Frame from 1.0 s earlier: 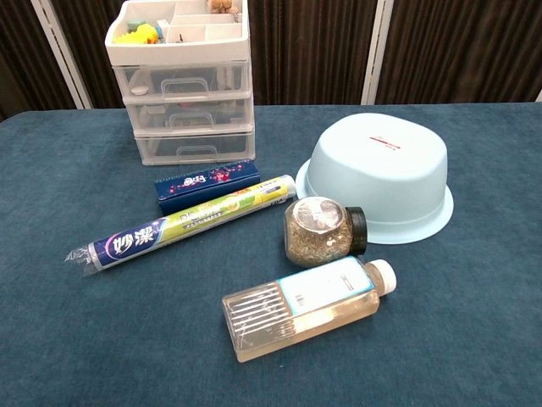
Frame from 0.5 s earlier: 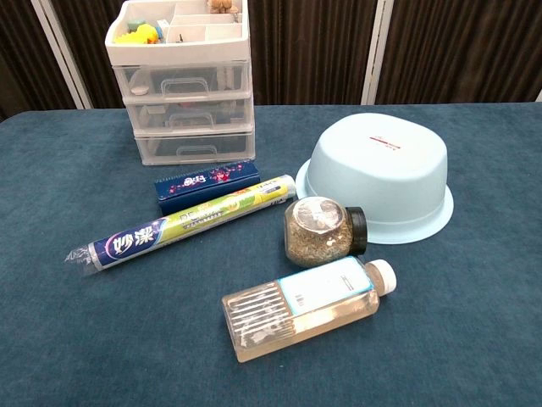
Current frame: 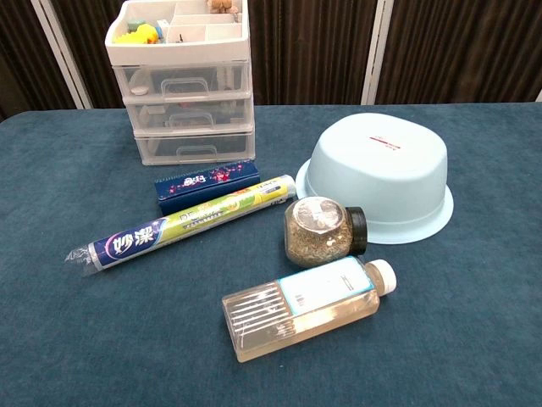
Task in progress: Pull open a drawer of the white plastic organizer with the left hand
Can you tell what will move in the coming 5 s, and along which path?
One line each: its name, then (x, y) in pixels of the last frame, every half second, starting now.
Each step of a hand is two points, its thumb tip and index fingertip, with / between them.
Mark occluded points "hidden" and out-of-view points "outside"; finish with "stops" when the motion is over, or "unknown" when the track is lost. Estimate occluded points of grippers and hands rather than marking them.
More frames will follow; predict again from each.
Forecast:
clear plastic drawer: (185, 75) (185, 75) (185, 75) (185, 75) (191, 74) (192, 79) (192, 81) (192, 81) (192, 81) (200, 92) (205, 103)
left robot hand: outside (38, 117)/(75, 77) (113, 139)/(167, 89) (156, 138)/(198, 94) (174, 133)/(216, 92) (169, 142)/(219, 104) (173, 102)/(204, 80) (154, 84)/(174, 69) (130, 95)/(146, 86) (148, 110)/(165, 114) (152, 122)/(174, 128)

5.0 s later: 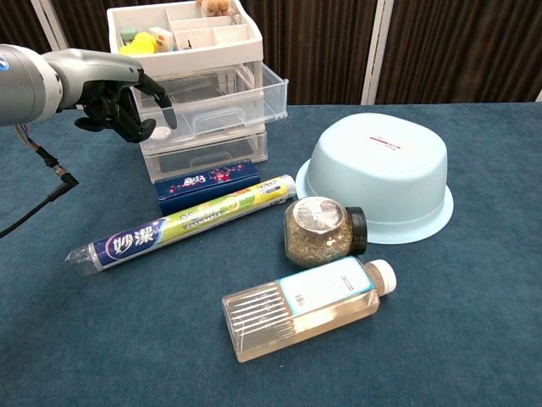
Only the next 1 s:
left robot hand: (152, 122)/(174, 128) (134, 138)/(158, 81) outside

